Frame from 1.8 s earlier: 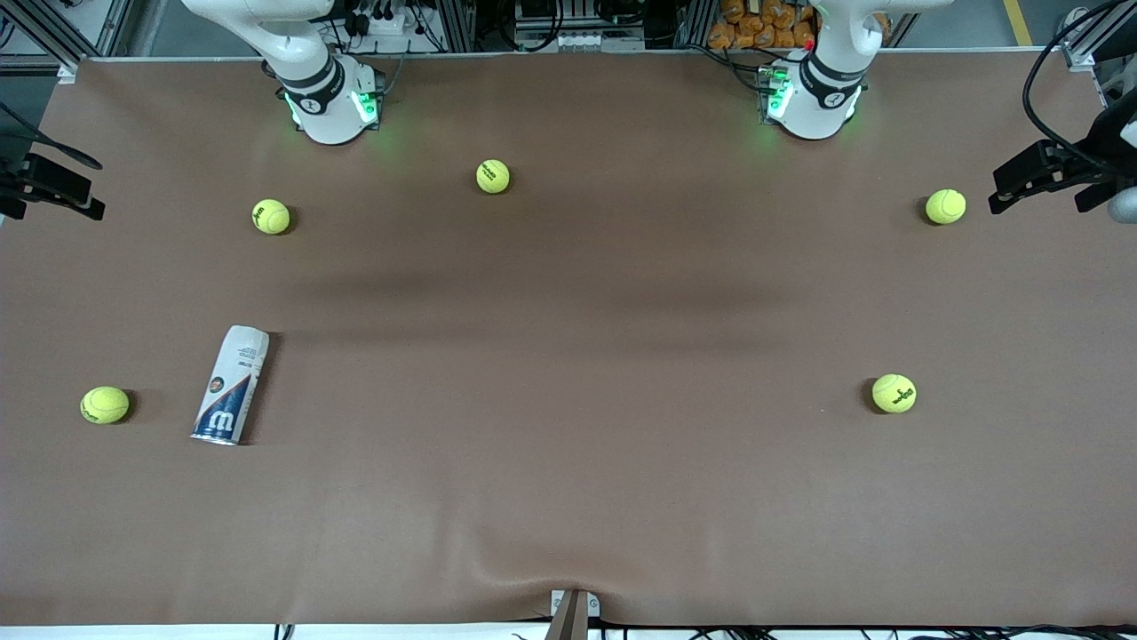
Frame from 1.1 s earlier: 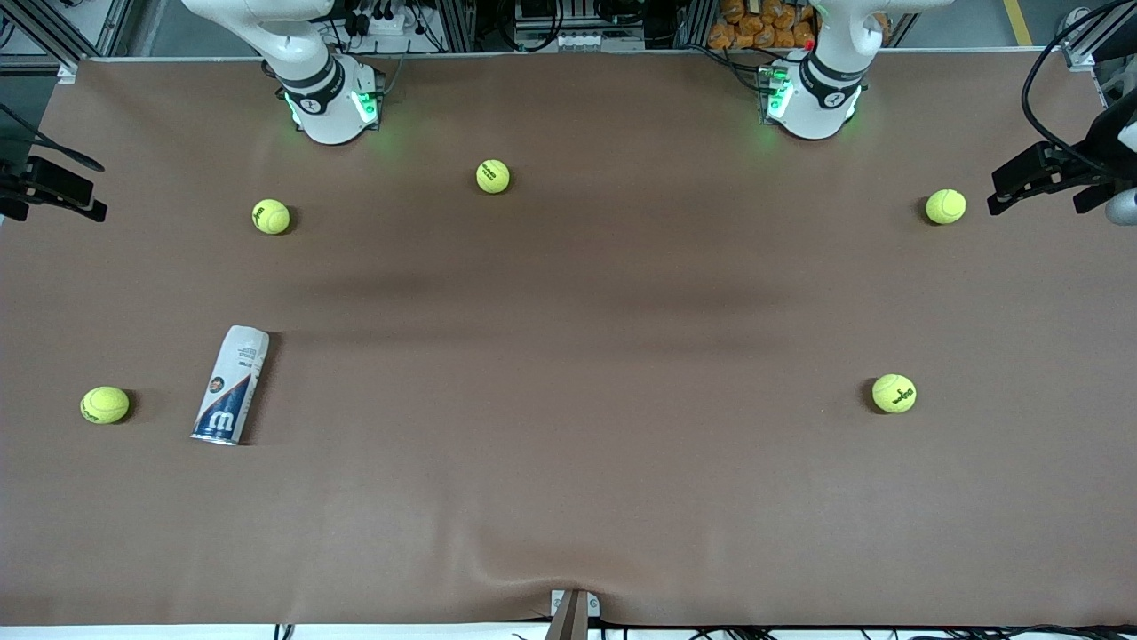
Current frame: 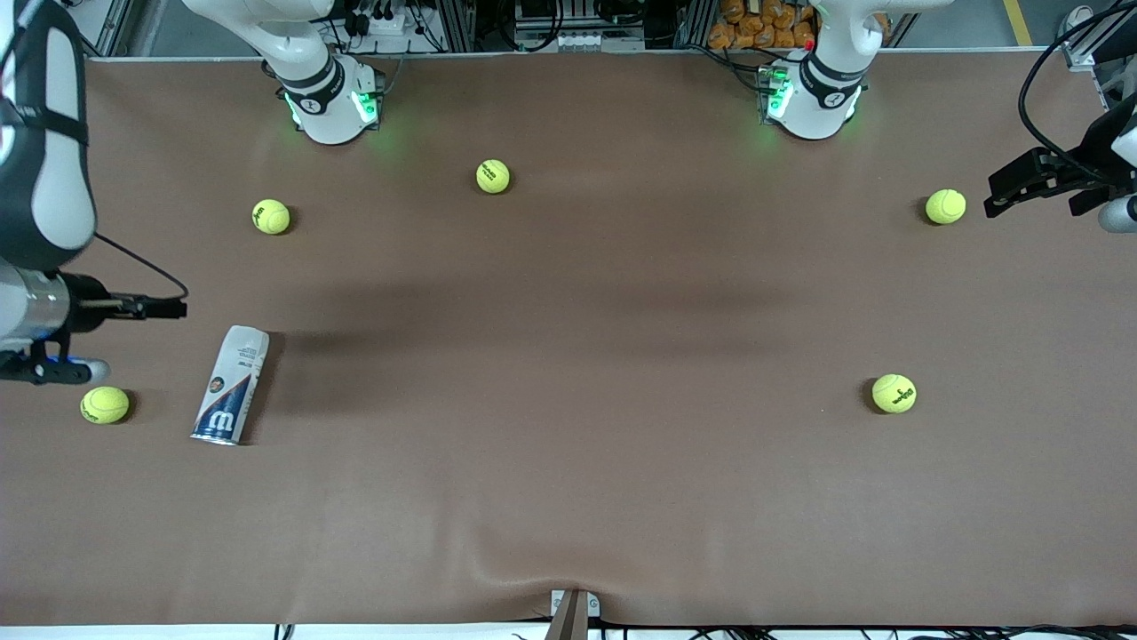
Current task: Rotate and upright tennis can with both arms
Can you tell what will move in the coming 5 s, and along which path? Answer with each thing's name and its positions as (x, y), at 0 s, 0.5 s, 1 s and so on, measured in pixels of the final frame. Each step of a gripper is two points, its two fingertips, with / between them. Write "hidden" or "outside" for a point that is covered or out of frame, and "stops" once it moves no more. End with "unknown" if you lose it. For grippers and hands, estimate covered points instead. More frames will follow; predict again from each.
white and blue tennis ball can: (231, 384) (231, 384) (231, 384) (231, 384) (218, 391) (205, 398) (224, 403) (321, 400) (458, 377) (528, 355) (543, 353)
robot's left gripper: (990, 212)/(1068, 209) (991, 213)/(1070, 211) (979, 221)/(1056, 220) (977, 223)/(1054, 222) (976, 223)/(1052, 222) (977, 224)/(1053, 223) (974, 226)/(1050, 225) (972, 228)/(1048, 227) stops
robot's right gripper: (124, 307)/(182, 310) (169, 352)/(220, 356) (197, 378)/(243, 382) (204, 378)/(250, 382) (213, 376)/(257, 381) (217, 388)/(244, 391) (194, 402)/(223, 397) (300, 409)/(325, 389) (448, 392)/(462, 364) (525, 369)/(528, 343) (543, 372)/(542, 348)

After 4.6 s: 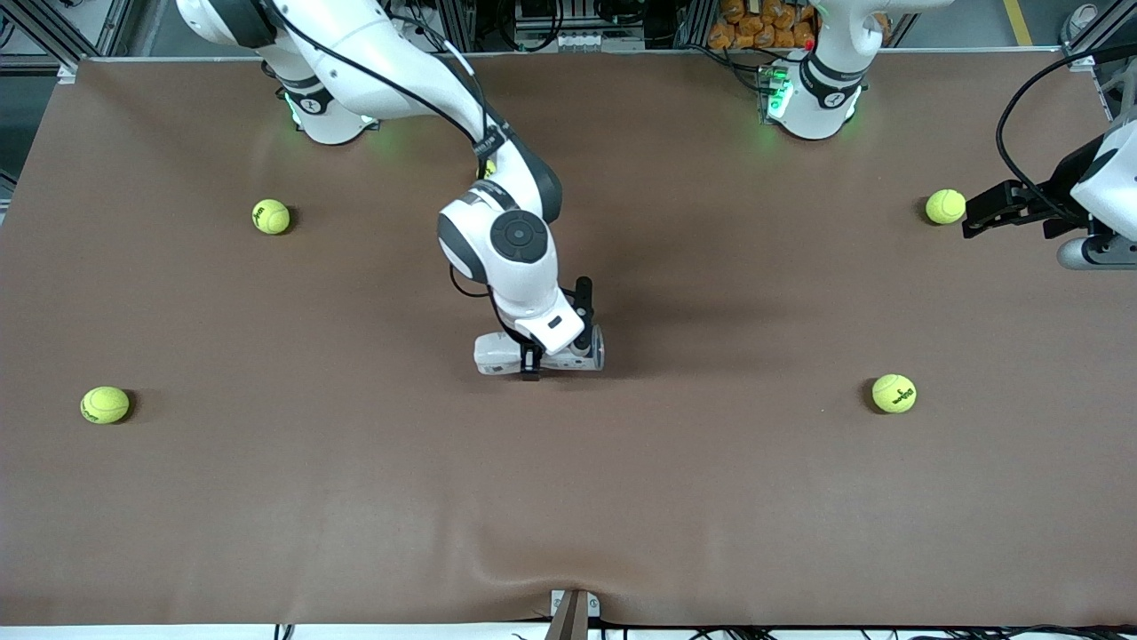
robot's left gripper: (967, 232)/(1042, 231) (968, 232)/(1042, 231) (971, 233)/(1046, 231) (942, 244)/(1011, 246) (879, 282)/(931, 285) (789, 322)/(829, 325) (717, 354)/(742, 357) (702, 358)/(725, 362) (667, 366)/(687, 368) (632, 360)/(650, 359) (608, 347)/(625, 344)
robot's right gripper: (532, 370)/(534, 345) (546, 371)/(545, 347) (550, 384)/(547, 342) (552, 370)/(550, 324) (489, 389)/(499, 338) (357, 441)/(392, 387) (300, 417)/(350, 370) (137, 360)/(206, 322) (40, 267)/(118, 248) (48, 203)/(118, 205) (16, 184)/(91, 189)

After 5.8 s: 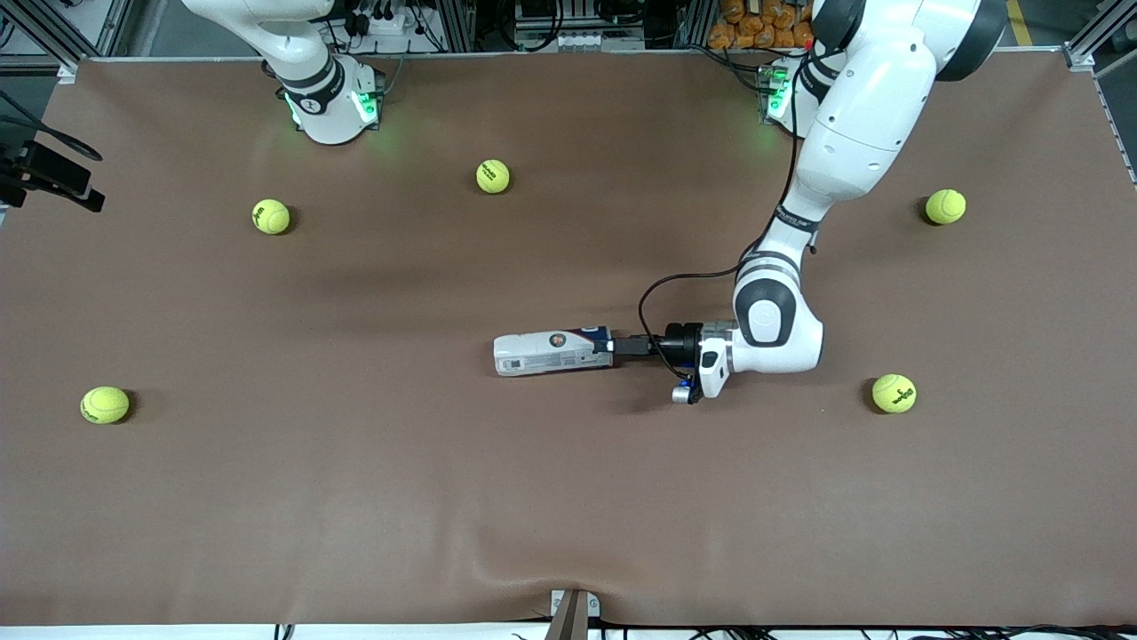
white and blue tennis ball can: (554, 350) (551, 351) (543, 348) (540, 326) (551, 294) (602, 268) (594, 269) (584, 277) (576, 285) stops
robot's left gripper: (595, 346)/(608, 344) (593, 347)/(595, 347) (574, 346)/(575, 346) (568, 325)/(570, 325) (550, 280)/(552, 279) (580, 248)/(583, 247) (567, 252)/(570, 251) (559, 262)/(561, 261) (553, 267)/(556, 266) (547, 272)/(558, 269) (527, 276)/(570, 266)

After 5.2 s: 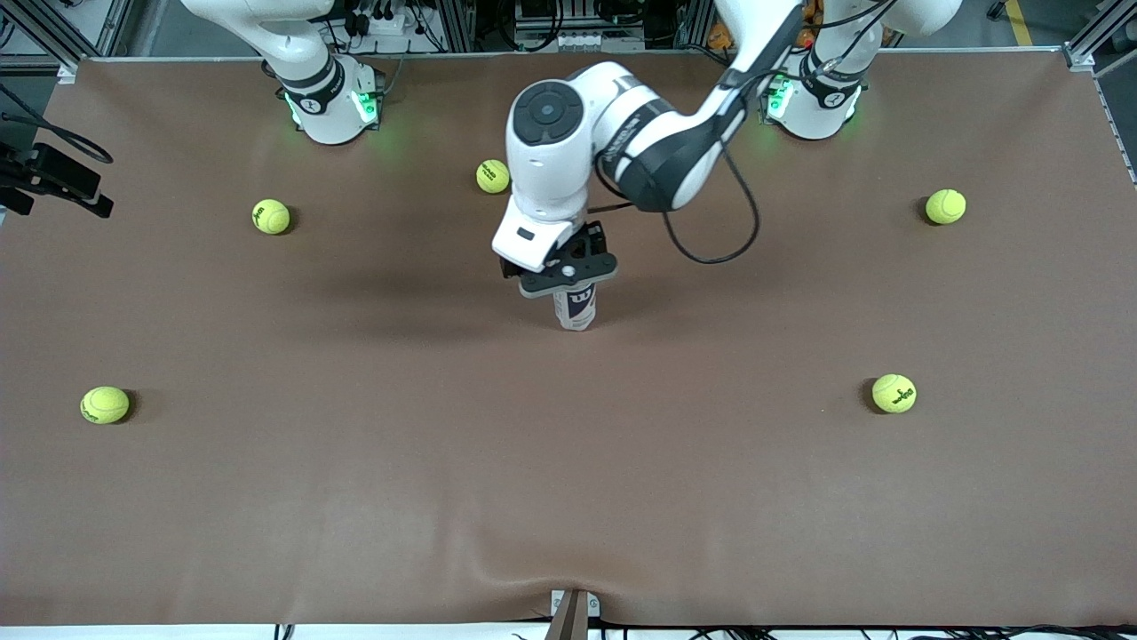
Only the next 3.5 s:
robot's left gripper: (525, 278)/(579, 265) (593, 313)/(652, 298) (713, 362)/(775, 346) (874, 364)/(943, 354) (940, 255)/(1017, 251) (947, 205)/(1027, 202) (970, 223)/(1049, 218) (1007, 226)/(1088, 223)

